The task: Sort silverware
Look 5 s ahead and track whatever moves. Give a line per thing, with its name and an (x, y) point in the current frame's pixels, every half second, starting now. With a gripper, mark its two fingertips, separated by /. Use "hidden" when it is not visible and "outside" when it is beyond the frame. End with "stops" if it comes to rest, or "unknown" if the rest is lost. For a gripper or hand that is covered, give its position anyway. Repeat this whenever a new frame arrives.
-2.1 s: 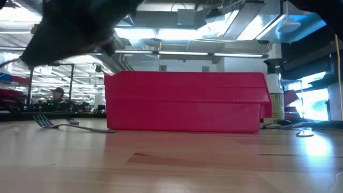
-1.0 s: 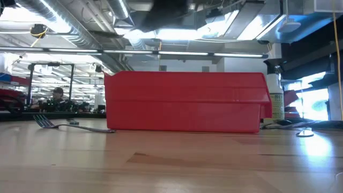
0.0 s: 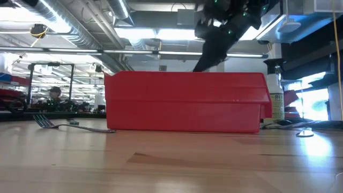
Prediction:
right gripper: (194, 74)/(192, 71) (184, 62)/(187, 55) (174, 50)/(181, 39) (168, 42)/(178, 29) outside outside outside outside outside (15, 8)/(12, 0) (10, 1)/(10, 0)

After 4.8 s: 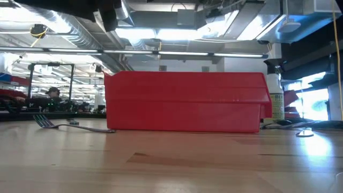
right gripper: (11, 1)/(11, 0) (10, 1)/(10, 0) outside outside (48, 95)/(44, 48) (30, 112)/(27, 57) (0, 142)/(0, 72) (0, 127)/(0, 78) (0, 113)/(0, 84) (0, 105)/(0, 87) (0, 92)/(0, 80)

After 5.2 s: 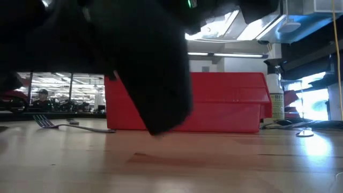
large metal spoon: (2, 129) (3, 129) (2, 115) (3, 64) (4, 13) (110, 6) (166, 40) (191, 61) (189, 68) (184, 77) hidden
right gripper: (0, 72)/(0, 62) (0, 62)/(0, 53) (0, 13)/(0, 5) outside outside outside (189, 34)/(188, 31) (200, 51)/(199, 48) (198, 56)/(197, 53) (190, 66)/(189, 63) (184, 58)/(192, 52)

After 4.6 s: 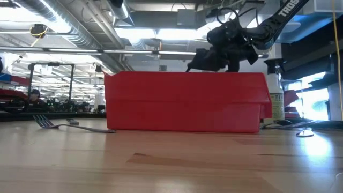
left gripper: outside outside outside outside outside outside outside (173, 0)/(176, 23) (173, 0)/(177, 11) (126, 19)/(134, 35) (70, 36)/(84, 50)
right gripper: (189, 68)/(188, 65) (183, 55)/(194, 49) (182, 36)/(196, 31) (184, 28)/(197, 33) (186, 24)/(197, 38) (182, 11)/(193, 31) outside outside outside outside (186, 5)/(188, 0)

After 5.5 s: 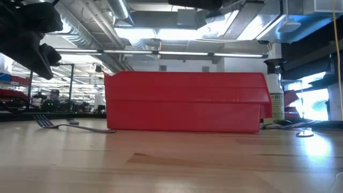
metal fork: (72, 126) (72, 126) (72, 126) (72, 126) (71, 125) (58, 111) (74, 41) (106, 2) (125, 2) (145, 2) (151, 2)
left gripper: (50, 78)/(59, 66) (54, 100)/(67, 95) (61, 114)/(78, 112) (63, 129)/(79, 127) (72, 129)/(77, 127) (59, 115)/(64, 113) (77, 44)/(81, 43) (110, 2)/(113, 3) (127, 2)/(130, 3) (144, 2)/(148, 2) (150, 1)/(153, 1)
right gripper: (168, 2)/(171, 0) (152, 5)/(151, 1) (151, 14)/(147, 5) (160, 28)/(157, 23) (162, 32)/(159, 27) (163, 21)/(161, 16) outside outside outside outside outside

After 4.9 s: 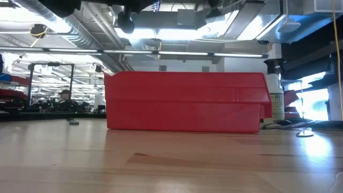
metal fork: (151, 2) (152, 1) (155, 2) hidden hidden hidden hidden hidden (196, 77) hidden hidden
left gripper: (151, 1)/(154, 1) (148, 0)/(151, 0) (148, 0)/(152, 0) (146, 0)/(151, 0) (146, 0)/(152, 0) (148, 0)/(153, 0) (150, 0)/(155, 0) (153, 0)/(157, 1) (154, 0)/(159, 0) (156, 0)/(161, 2) (156, 0)/(159, 9)
right gripper: outside (166, 11)/(169, 0) (160, 13)/(162, 0) (156, 10)/(158, 5) (162, 6)/(162, 2) (175, 30)/(176, 27) (188, 54)/(190, 52) (200, 78)/(204, 77) (206, 80)/(210, 79) (205, 81)/(212, 80) (201, 79)/(211, 78)

